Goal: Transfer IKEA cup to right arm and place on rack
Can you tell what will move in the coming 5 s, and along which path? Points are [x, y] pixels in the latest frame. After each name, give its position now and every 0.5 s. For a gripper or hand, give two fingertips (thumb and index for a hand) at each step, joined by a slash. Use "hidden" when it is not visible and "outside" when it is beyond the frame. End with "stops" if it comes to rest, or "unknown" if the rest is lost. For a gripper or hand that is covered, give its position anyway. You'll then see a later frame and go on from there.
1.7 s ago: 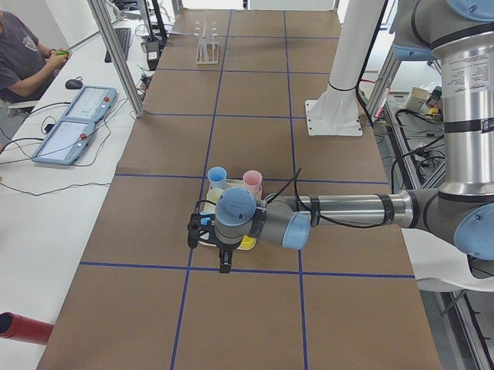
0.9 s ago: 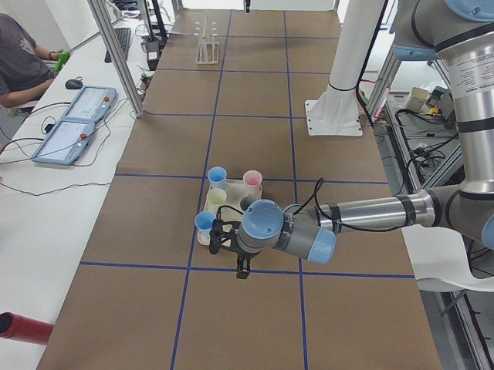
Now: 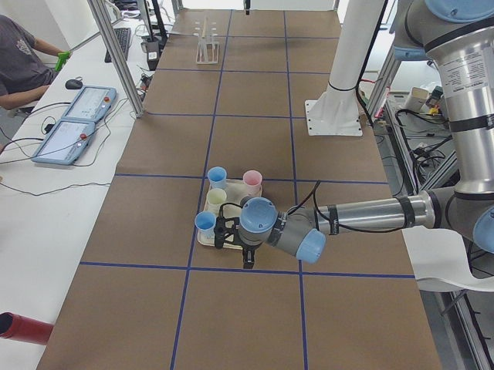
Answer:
hand on the right: [63, 53]/[67, 53] [61, 55]/[65, 55] [58, 57]/[62, 56] [56, 60]/[61, 60] [54, 64]/[59, 66] [52, 68]/[57, 72] stops
robot's left gripper: [246, 260]/[247, 234] [245, 258]/[245, 232] [244, 256]/[244, 231] [245, 256]/[246, 233] [245, 251]/[246, 237] [243, 238]/[243, 238] [239, 234]/[239, 233] [233, 219]/[233, 218] [223, 171]/[223, 170] [227, 120]/[226, 119] [236, 88]/[236, 88]
robot's right gripper: [248, 16]/[247, 11] [248, 19]/[247, 14] [249, 21]/[247, 16] [249, 22]/[248, 18] [250, 23]/[248, 19] [250, 24]/[248, 20] [248, 26]/[245, 21] [248, 30]/[244, 26] [241, 44]/[237, 42] [234, 58]/[233, 56] [232, 56]/[233, 58]

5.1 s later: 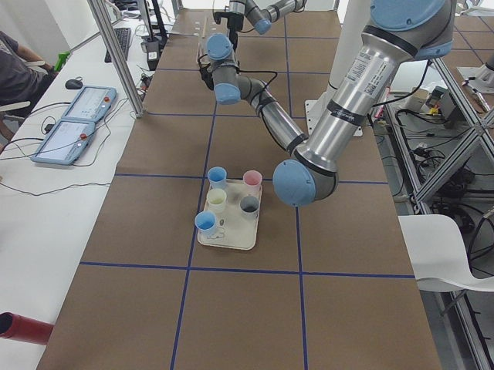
yellow cup: hidden hidden hidden hidden [234, 31] [238, 30] [242, 29] [245, 29] stops
robot's left gripper: [236, 82]/[235, 82] [235, 64]/[234, 64] [236, 55]/[236, 55] [238, 47]/[237, 46] [242, 38]/[242, 38] [247, 35]/[246, 35] [253, 36]/[252, 36] [254, 36]/[253, 35] stops
robot's right gripper: [231, 55]/[233, 58] [232, 47]/[236, 56] [238, 33]/[241, 48] [243, 23]/[244, 42] [246, 19]/[248, 40] [246, 17]/[248, 39] [246, 16]/[247, 39] [246, 16]/[248, 39] [249, 17]/[250, 39] stops

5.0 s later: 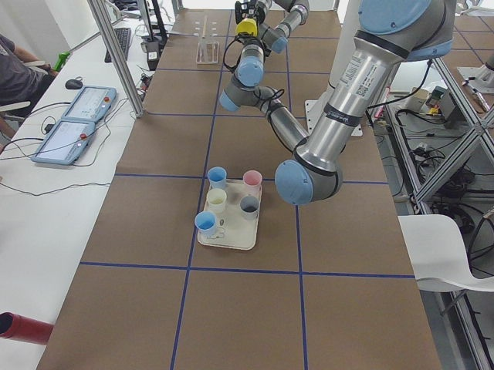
yellow cup: [247, 28] [243, 33] [238, 39] [231, 35] [223, 27] [218, 21] [222, 19] [221, 21] [219, 23] [215, 26] [214, 29]
robot's left gripper: [257, 38]/[253, 35] [263, 46]/[245, 35] [260, 67]/[242, 53] [247, 90]/[232, 72] [238, 99]/[224, 81] [228, 107]/[213, 89] [226, 109]/[211, 92] stops
robot's right gripper: [250, 20]/[250, 36] [250, 19]/[251, 35] [244, 26]/[243, 40] [228, 33]/[228, 40] [219, 21]/[220, 25] [219, 19]/[221, 19] [224, 18]/[225, 15] [224, 21]/[224, 16] [221, 23]/[221, 18] [216, 26]/[215, 21] [216, 28]/[216, 23]

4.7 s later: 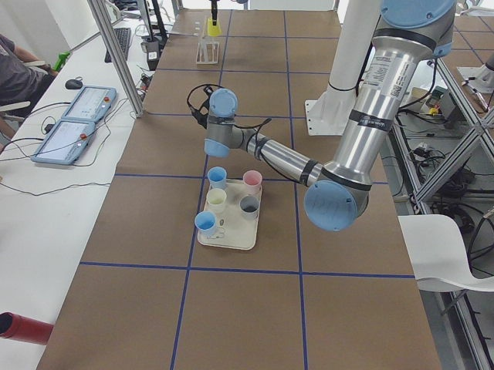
yellow cup: [214, 27] [214, 30] [215, 33] [215, 36] [215, 39] stops
robot's left gripper: [226, 111]/[211, 94] [226, 110]/[211, 93] [226, 110]/[211, 93] [224, 118]/[210, 100] [228, 143]/[216, 124] [232, 168]/[223, 147] [220, 188]/[217, 164] [213, 212]/[214, 188] [236, 219]/[235, 196] [251, 225]/[250, 203] [250, 225]/[249, 204]

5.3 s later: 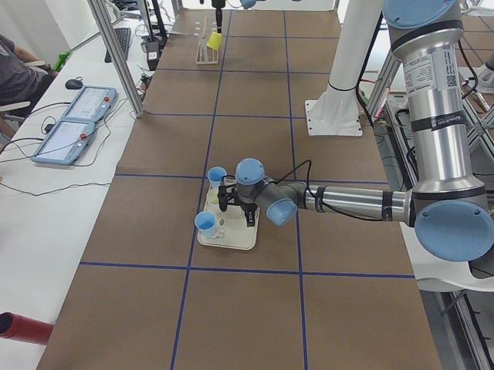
grey cup: hidden hidden [249, 207] [247, 195] [245, 179] hidden hidden hidden hidden [240, 51] [243, 42]
robot's left gripper: [249, 223]/[248, 205] [250, 219]/[249, 205] [250, 215]/[249, 213] [250, 214]/[250, 213] [248, 190]/[248, 190] [232, 141]/[232, 141] [237, 97]/[236, 97] [241, 74]/[241, 74] [243, 65]/[243, 65] [245, 59]/[245, 59] [249, 50]/[249, 50]
robot's right gripper: [220, 34]/[220, 28] [220, 35]/[220, 28] [221, 35]/[221, 29] [221, 36]/[221, 30] [221, 37]/[221, 31] [222, 48]/[223, 44] [222, 51]/[225, 52] [228, 45]/[231, 51] [233, 35]/[236, 47] [241, 30]/[243, 46] [248, 27]/[249, 46]

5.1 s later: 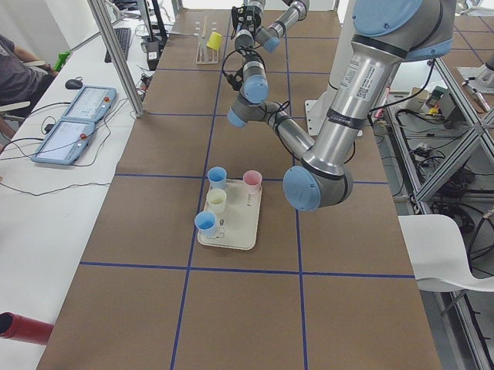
grey cup: [244, 40] [246, 40] [248, 39] [250, 38] [251, 38] [252, 37] [249, 37] [237, 37] [229, 32] [224, 25] [220, 19]
robot's left gripper: [251, 49]/[250, 49] [255, 47]/[255, 47] [256, 47]/[256, 47] [258, 48]/[257, 47] [259, 47]/[258, 47] [261, 50]/[256, 45] [256, 57]/[240, 42] [243, 83]/[230, 64] [219, 107]/[210, 85] [195, 144]/[192, 120] [186, 174]/[187, 150]
robot's right gripper: [249, 26]/[250, 46] [250, 25]/[251, 46] [252, 26]/[253, 47] [250, 27]/[252, 48] [250, 29]/[252, 47] [252, 30]/[252, 45] [250, 27]/[250, 42] [237, 30]/[236, 41] [227, 30]/[226, 36] [222, 22]/[221, 25] [221, 16]/[219, 16]

